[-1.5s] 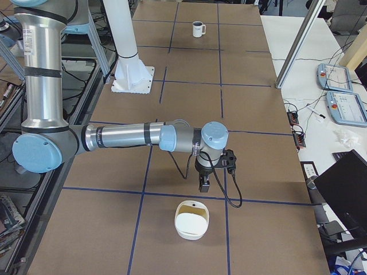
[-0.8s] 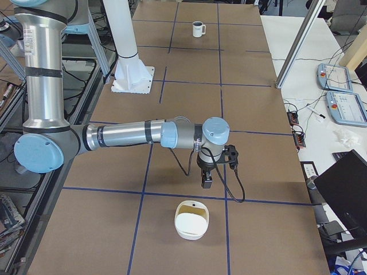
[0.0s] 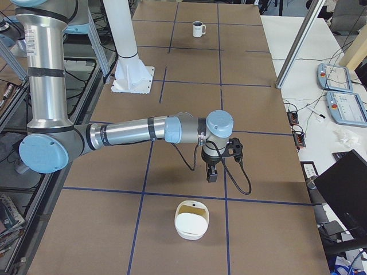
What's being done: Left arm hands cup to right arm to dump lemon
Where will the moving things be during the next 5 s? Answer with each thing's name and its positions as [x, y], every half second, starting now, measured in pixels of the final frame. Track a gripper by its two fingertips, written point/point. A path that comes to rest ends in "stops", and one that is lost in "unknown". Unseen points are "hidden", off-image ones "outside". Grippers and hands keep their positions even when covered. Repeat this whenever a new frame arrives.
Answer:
white mug: [198, 29] [198, 29] [198, 29] [199, 29] [199, 28] [202, 27] [210, 27] [216, 29] [217, 37] [217, 44] [217, 51]
robot's left gripper: outside/[209, 1] [205, 9]/[203, 14] [200, 20]/[199, 24] [197, 24]/[197, 29] [197, 27]/[197, 28] [202, 24]/[202, 25] [210, 23]/[210, 24] [216, 25]/[216, 25] [214, 35]/[215, 35] [217, 41]/[217, 41] [214, 49]/[215, 49]
robot's right gripper: [206, 160]/[209, 179] [206, 159]/[209, 179] [206, 159]/[209, 179] [206, 159]/[209, 178] [206, 159]/[209, 178] [209, 155]/[212, 174] [220, 140]/[228, 157] [226, 118]/[239, 129] [223, 95]/[236, 104] [217, 74]/[228, 82] [208, 63]/[217, 70]

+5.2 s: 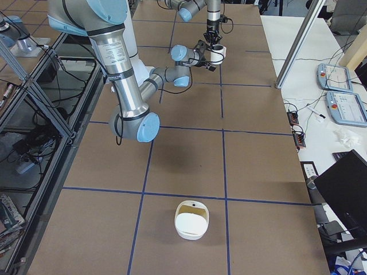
white mug: [217, 54] [214, 55] [213, 56] [212, 56] [211, 57] [210, 57] [209, 56] [208, 56] [206, 57] [212, 67] [218, 77]
robot's left gripper: [213, 51]/[213, 51] [209, 52]/[209, 53] [209, 52]/[209, 52] [209, 53]/[209, 53] [208, 53]/[208, 54] [205, 53]/[206, 53] [204, 53]/[205, 53] [204, 52]/[205, 53] [200, 47]/[207, 48] [203, 34]/[212, 36] [206, 31]/[212, 36]
robot's right gripper: [206, 61]/[215, 68] [205, 60]/[215, 67] [204, 58]/[214, 64] [204, 58]/[214, 64] [204, 58]/[214, 64] [204, 58]/[214, 64] [204, 58]/[214, 64] [203, 57]/[212, 63] [202, 58]/[210, 64] [203, 59]/[211, 65] [211, 68]/[219, 74]

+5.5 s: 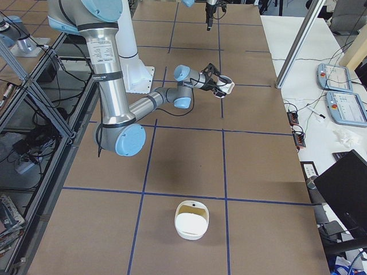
white mug: [224, 87] [215, 111] [207, 135] [198, 158] [200, 166] [201, 173] [202, 177] [202, 180] stops
robot's right gripper: [219, 86]/[226, 95] [213, 112]/[218, 123] [204, 131]/[207, 145] [199, 150]/[200, 168] [202, 156]/[202, 172] [205, 161]/[203, 174] [207, 167]/[204, 174] [208, 174]/[205, 175] [207, 179]/[204, 175] stops

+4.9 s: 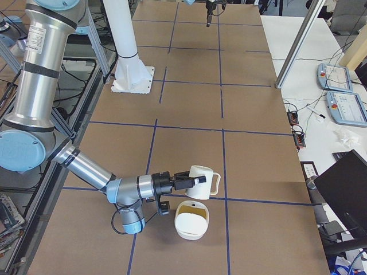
white mug: [201, 183] [201, 176] [213, 164] [227, 150] [238, 139] [241, 126] [236, 106] [230, 87] [224, 78] [217, 70] [212, 63]
robot's left gripper: [209, 22]/[209, 29] [209, 22]/[209, 29] [209, 23]/[209, 29] [209, 23]/[209, 29] [209, 23]/[209, 29] [210, 26]/[209, 32] [208, 31]/[207, 37] [209, 31]/[210, 37] [213, 34]/[216, 39] [215, 42]/[220, 47] [211, 49]/[215, 54]
robot's right gripper: [207, 179]/[204, 174] [207, 170]/[203, 171] [220, 150]/[213, 157] [230, 136]/[223, 151] [239, 126]/[236, 144] [236, 127]/[242, 141] [233, 114]/[241, 123] [227, 88]/[234, 93] [218, 73]/[223, 78] [212, 66]/[217, 71] [209, 64]/[215, 69]

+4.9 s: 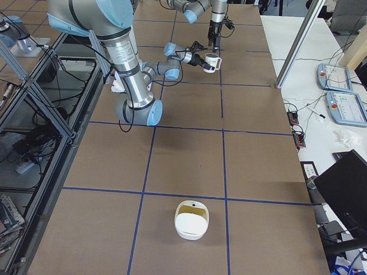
robot's left gripper: [211, 48]/[215, 54] [210, 51]/[213, 56] [209, 53]/[212, 57] [208, 55]/[210, 58] stops

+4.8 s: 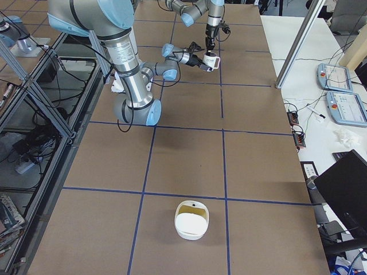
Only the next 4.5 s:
white mug: [210, 62] [211, 61] [211, 60] [213, 55] [214, 45] [214, 35] [213, 27] [207, 27] [205, 29] [205, 30]
robot's left gripper: [209, 57]/[209, 57] [209, 57]/[209, 57] [209, 56]/[209, 56] [211, 51]/[211, 52] [216, 41]/[216, 41] [221, 30]/[221, 30] [211, 21]/[211, 22] [204, 22]/[204, 23] [206, 27]/[206, 27] [206, 22]/[205, 27]
robot's right gripper: [207, 65]/[212, 70] [207, 64]/[212, 69] [206, 65]/[212, 70] [206, 65]/[211, 70] [207, 64]/[212, 70] [213, 66]/[218, 72] [225, 81]/[232, 88] [238, 93]/[244, 105] [243, 107]/[252, 120] [239, 123]/[248, 137]

